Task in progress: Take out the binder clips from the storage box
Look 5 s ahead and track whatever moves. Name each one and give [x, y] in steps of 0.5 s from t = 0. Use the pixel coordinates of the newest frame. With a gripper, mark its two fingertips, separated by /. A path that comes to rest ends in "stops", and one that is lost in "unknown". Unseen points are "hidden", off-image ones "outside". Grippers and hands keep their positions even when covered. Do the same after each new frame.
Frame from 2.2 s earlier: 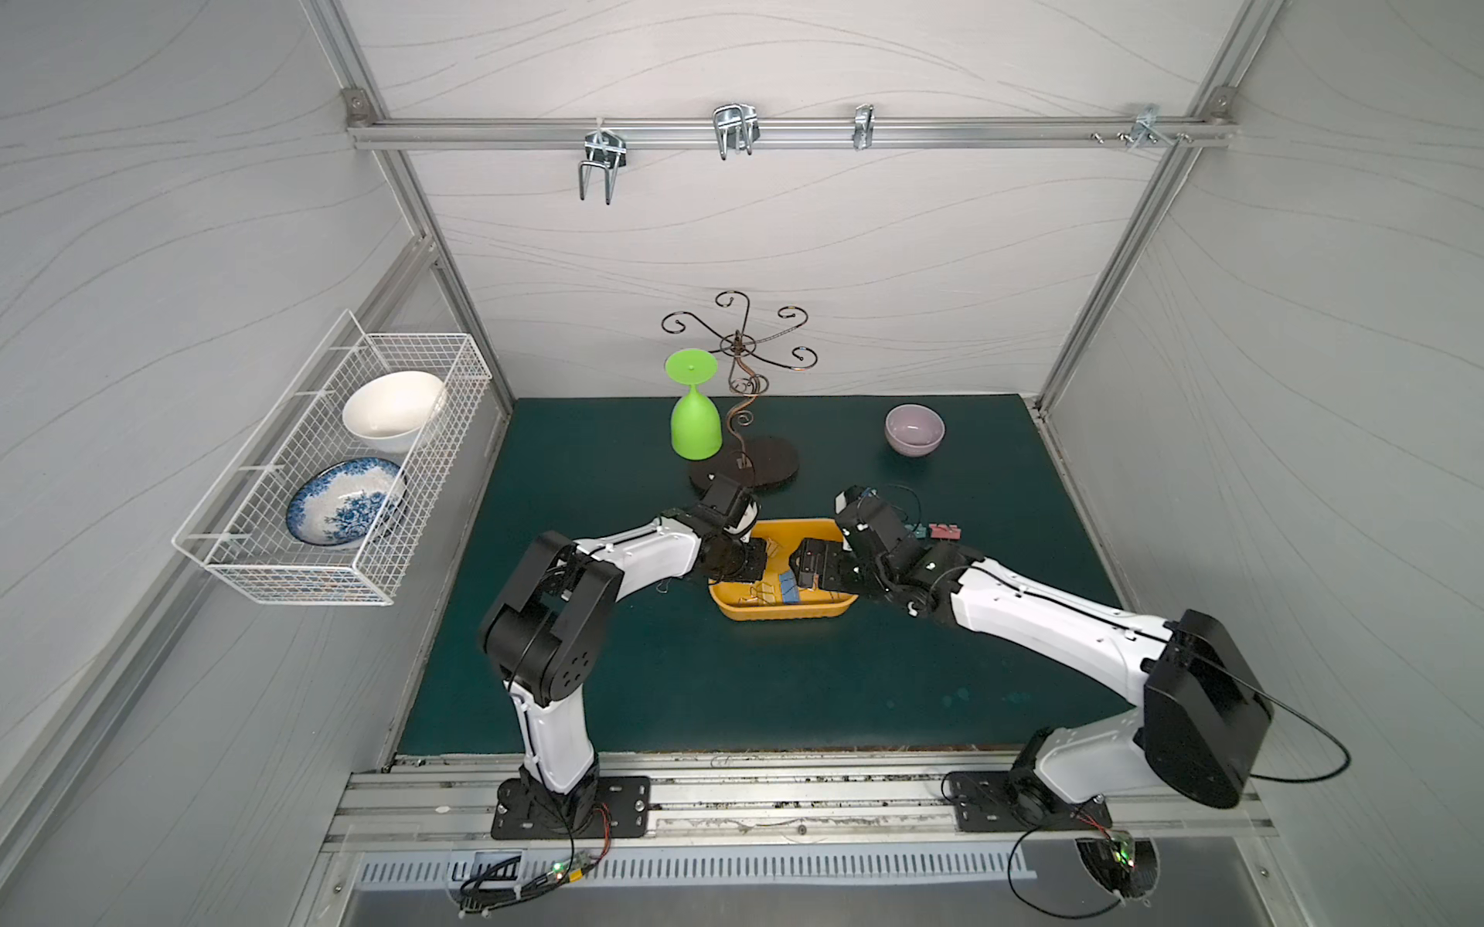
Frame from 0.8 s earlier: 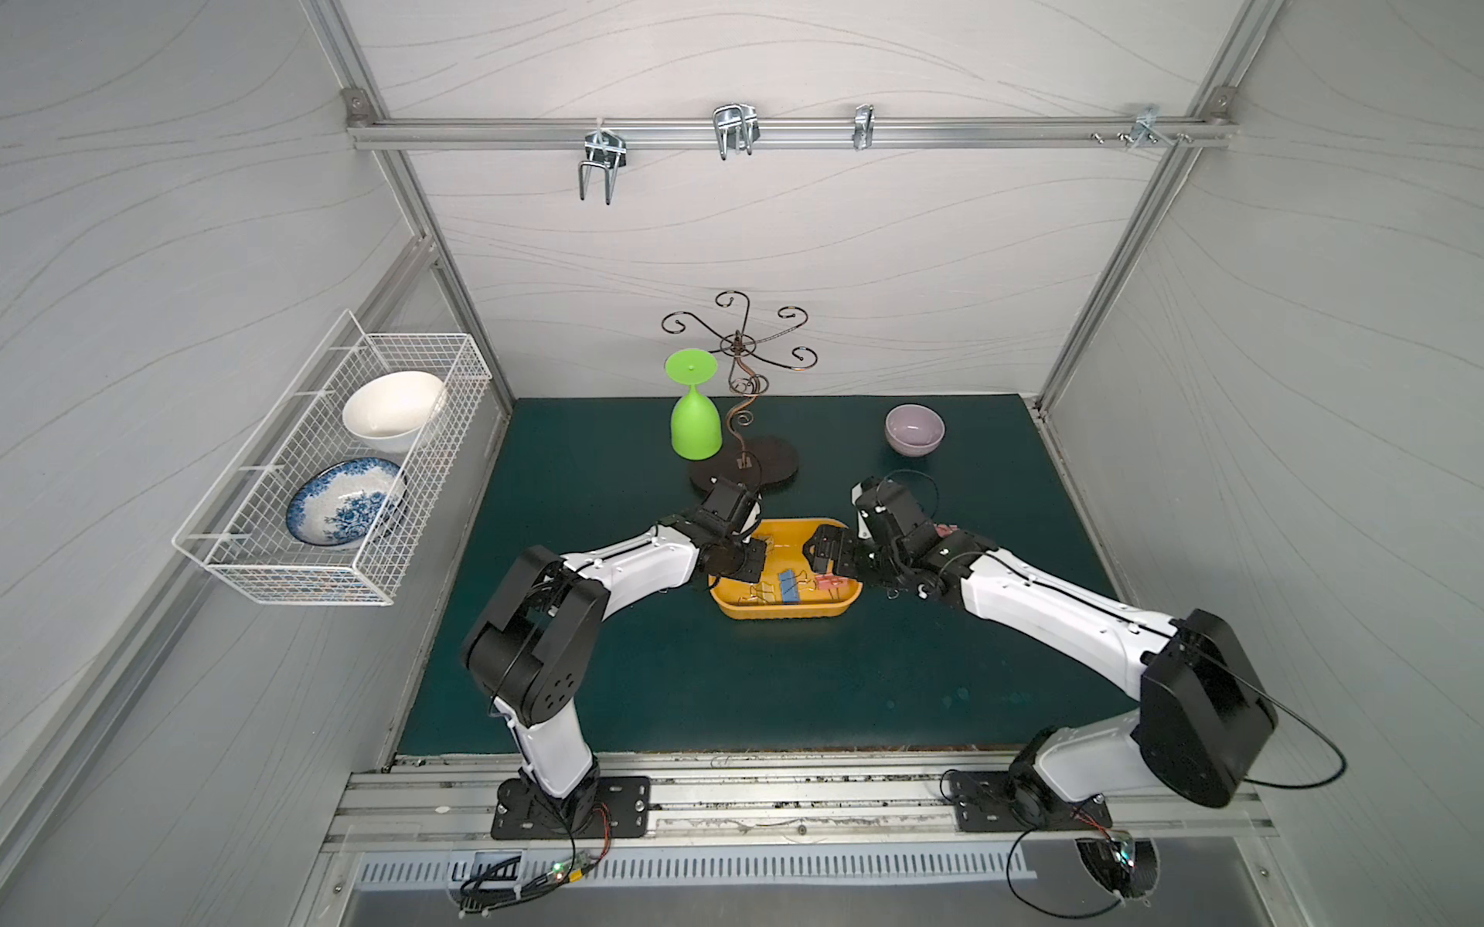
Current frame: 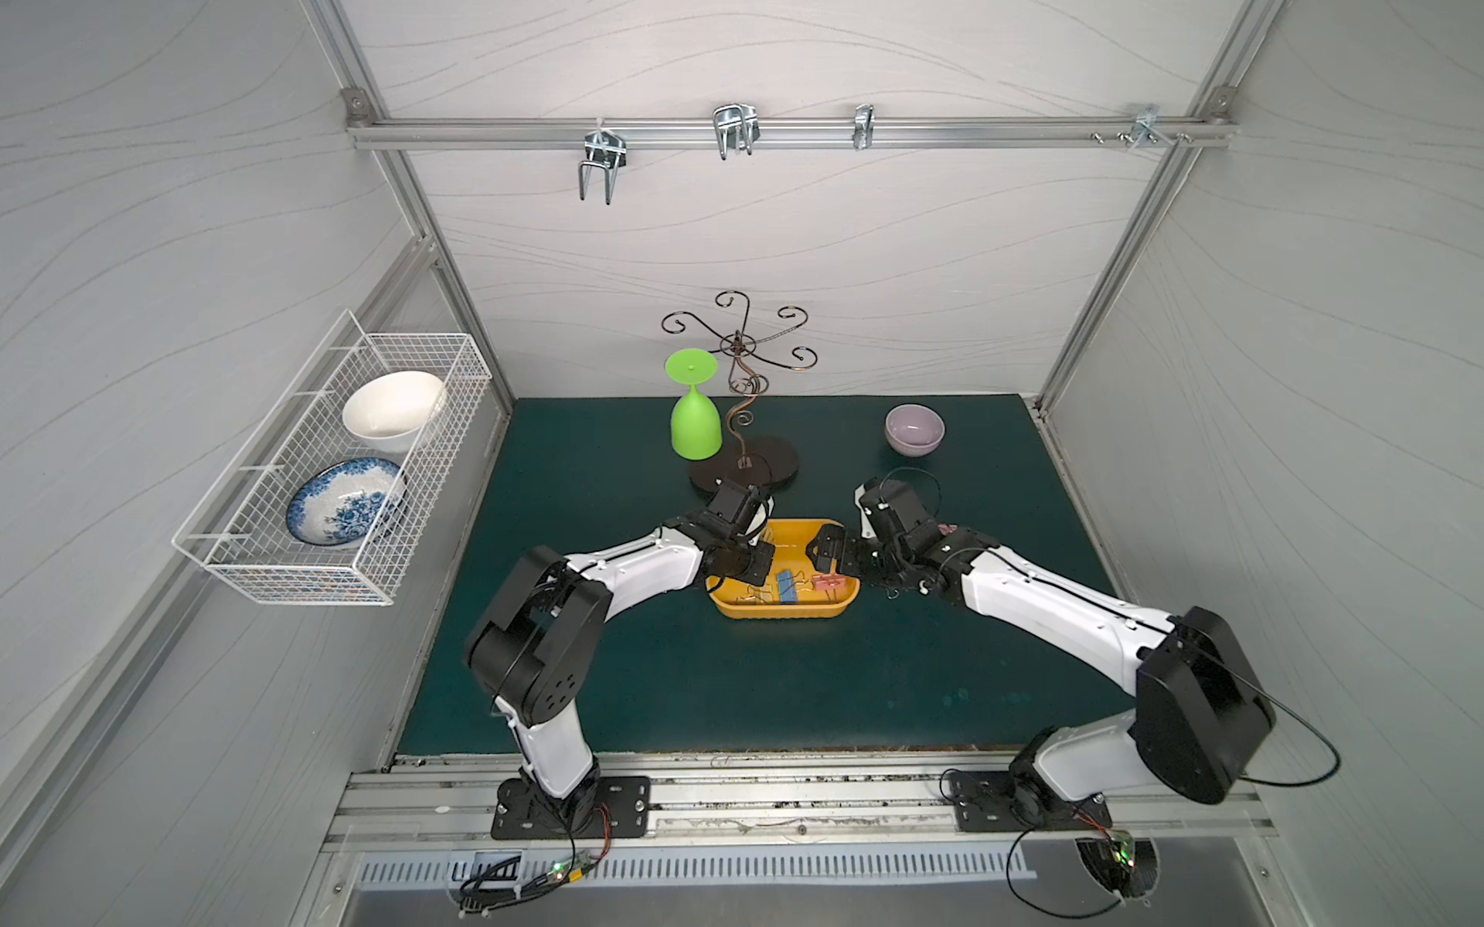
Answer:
yellow binder clip: hidden [735, 533] [702, 565] [669, 597] [646, 614] [635, 608] [622, 610] [618, 617] [617, 619] hidden hidden
robot's left gripper: [763, 562]/[763, 563] [737, 559]/[738, 559] [667, 581]/[667, 580] [659, 616]/[659, 615] [653, 621]/[653, 619] [643, 617]/[643, 616] [620, 622]/[623, 616] [604, 634]/[615, 615] [607, 605]/[626, 584] [687, 595]/[711, 586] [683, 591]/[710, 582]
robot's right gripper: [810, 548]/[857, 559] [807, 553]/[854, 563] [753, 574]/[802, 571] [746, 577]/[797, 571] [744, 577]/[795, 570] [746, 579]/[797, 572] [751, 577]/[802, 571] [755, 573]/[807, 567] [798, 560]/[839, 560] [789, 575]/[809, 574] [794, 578]/[798, 577]

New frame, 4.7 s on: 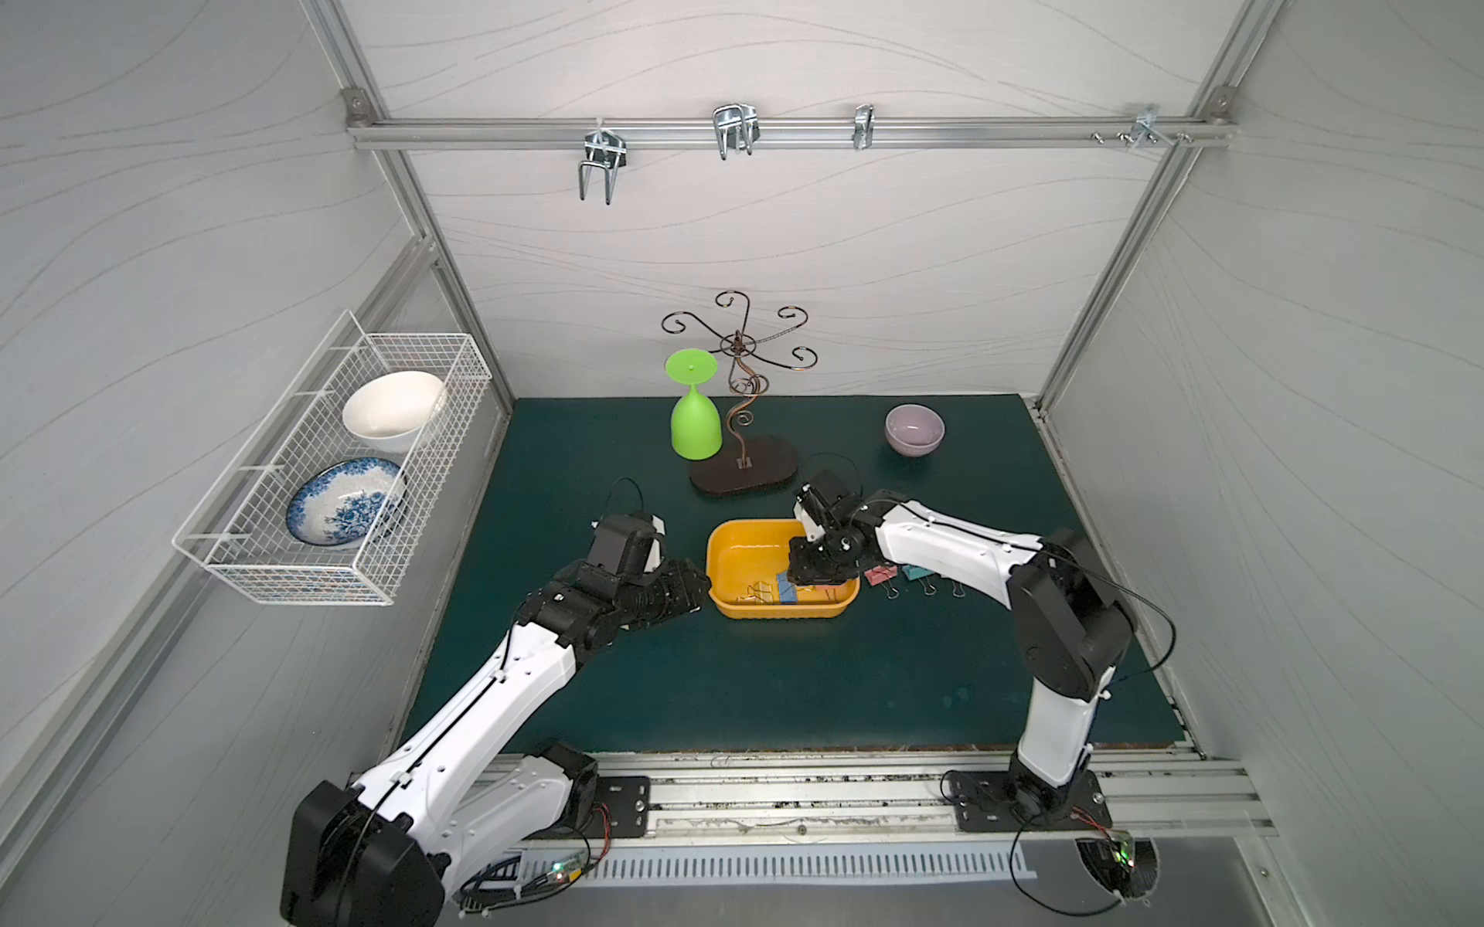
blue binder clip: [788, 589] [791, 582] [777, 542] [668, 596] hidden hidden hidden [656, 621] stops
robot's left gripper: [685, 592]/[710, 582] [674, 592]/[706, 581] [620, 588]/[676, 570] [536, 620]/[585, 575] [529, 613]/[576, 566] [524, 619]/[570, 570] [563, 591]/[600, 554] [673, 590]/[695, 579] [727, 586]/[747, 585] [737, 591]/[754, 591] [762, 588]/[764, 588]
robot's right gripper: [789, 575]/[805, 574] [793, 570]/[793, 570] [781, 537]/[781, 537] [696, 622]/[696, 622] [663, 620]/[663, 620] [658, 627]/[658, 611] [665, 644]/[670, 618] [799, 550]/[816, 543] [819, 559]/[842, 556] stops

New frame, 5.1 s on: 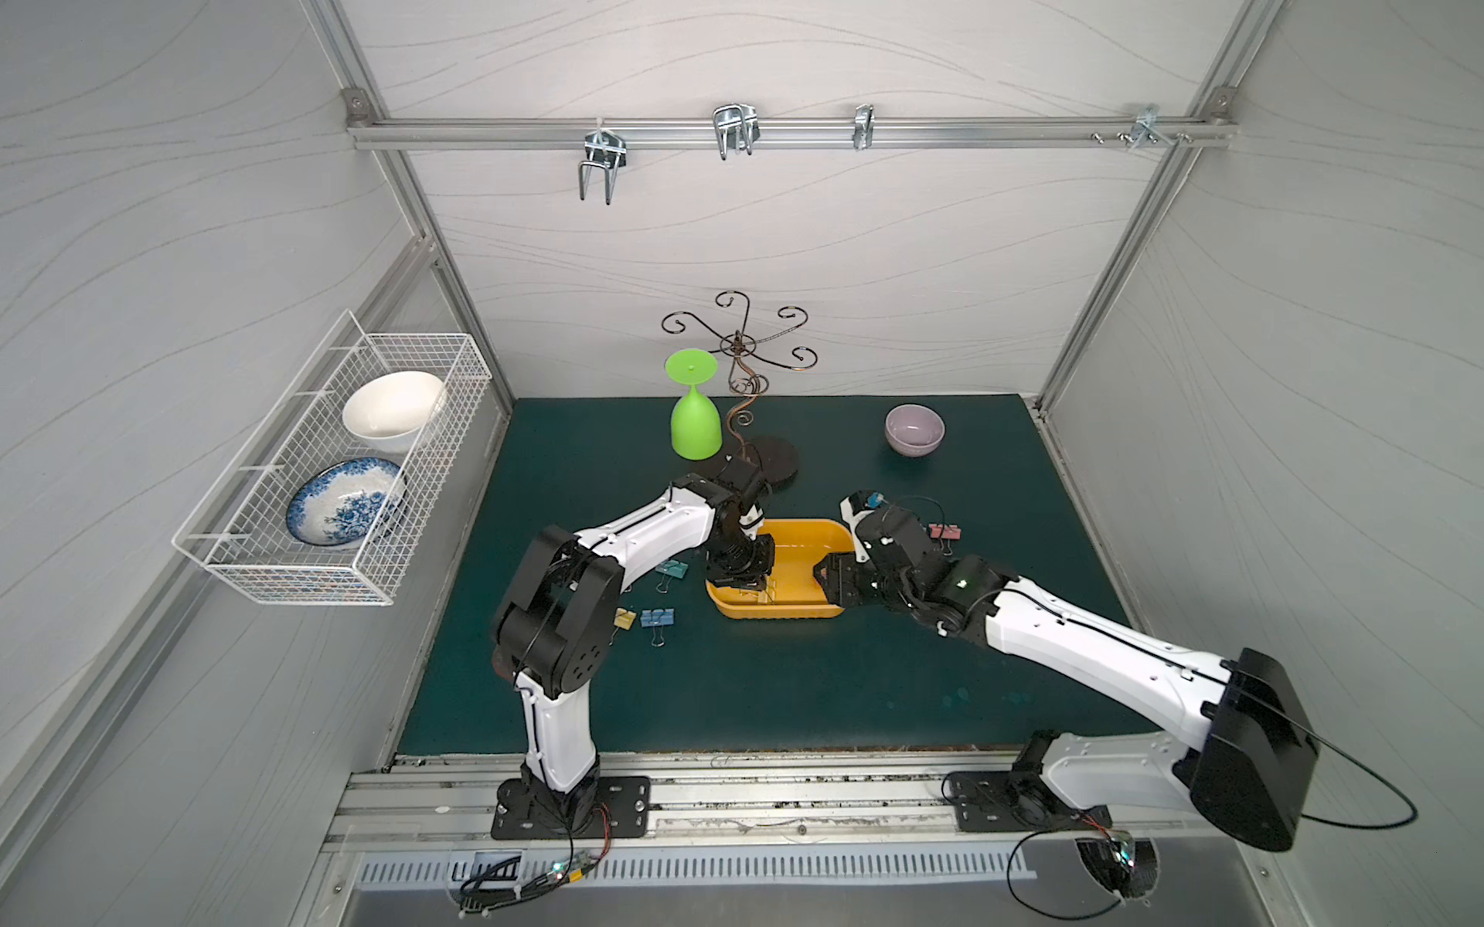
yellow binder clip: [763, 593] [772, 563] [716, 589] [686, 649] stops
robot's left gripper: [765, 587]/[766, 587] [765, 560]/[766, 559] [709, 593]/[710, 592] [679, 648]/[680, 647] [689, 641]/[690, 640] [682, 646]/[689, 629] [673, 622]/[685, 609] [753, 590]/[767, 582] [805, 581]/[818, 572] [821, 581]/[834, 568] [829, 582]/[841, 568]
robot's right gripper: [816, 568]/[843, 565] [833, 560]/[858, 562] [849, 550]/[874, 556] [849, 552]/[874, 560] [847, 557]/[873, 566] [846, 561]/[873, 570] [844, 564]/[872, 571] [849, 563]/[877, 570] [857, 565]/[899, 579] stops

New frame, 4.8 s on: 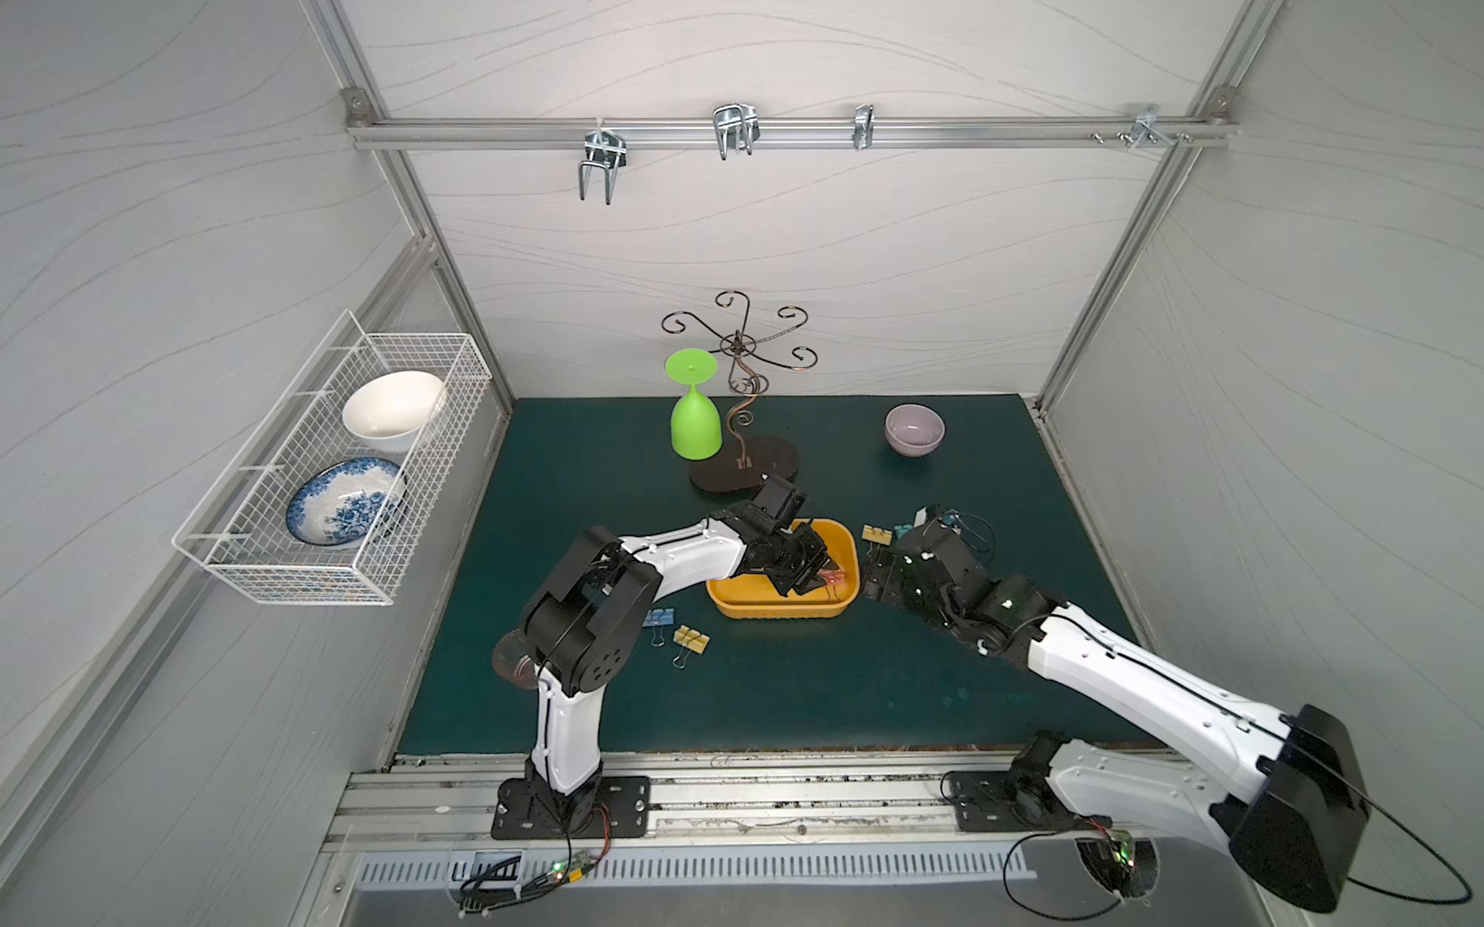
pink binder clip: [828, 579] [828, 578] [828, 577] [824, 573] [815, 562] [806, 551] [787, 571] [765, 599] [757, 630] [754, 660] [747, 667]
robot's left gripper: [826, 581]/[839, 568] [835, 578]/[845, 565] [835, 581]/[846, 567] [838, 579]/[841, 575] [840, 568]/[841, 567] [818, 557]/[819, 556] [778, 577]/[779, 576] [764, 608]/[764, 607] [762, 646]/[763, 645] [757, 660]/[757, 659] [749, 678]/[749, 677]

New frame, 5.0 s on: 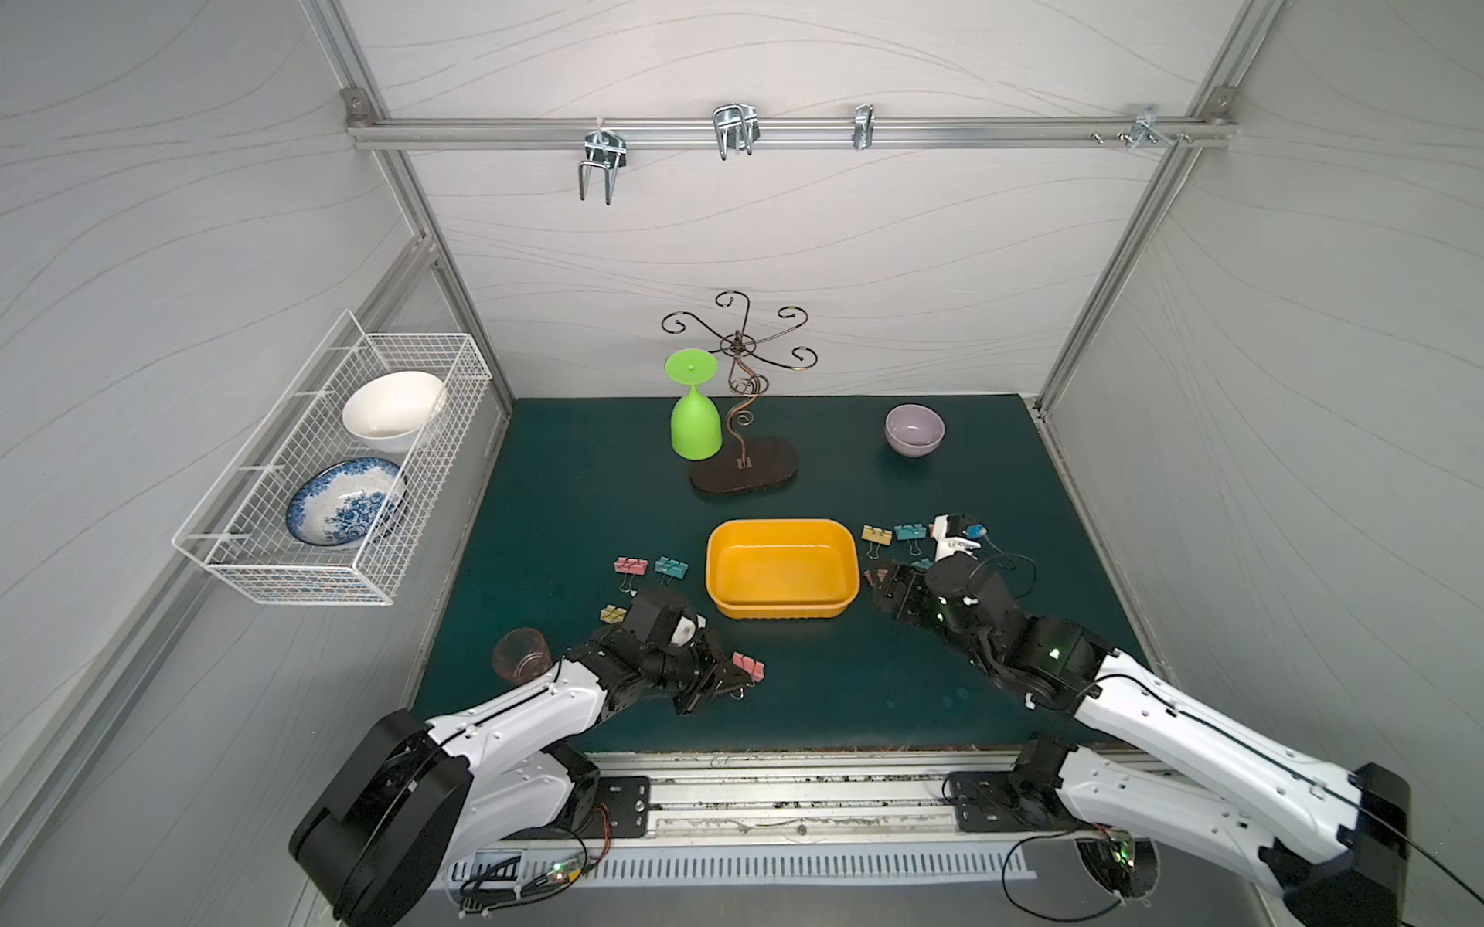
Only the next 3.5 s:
robot's left gripper: [749, 678]/[749, 677] [738, 672]/[738, 671] [708, 678]/[723, 658] [623, 557]/[681, 538] [548, 547]/[608, 537] [565, 543]/[619, 535] stops
robot's right gripper: [874, 565]/[918, 576] [874, 566]/[918, 577] [897, 555]/[950, 569] [1002, 532]/[1068, 552] [966, 538]/[1023, 548] [931, 541]/[984, 536] [949, 518]/[1003, 522] [949, 521]/[1003, 526]

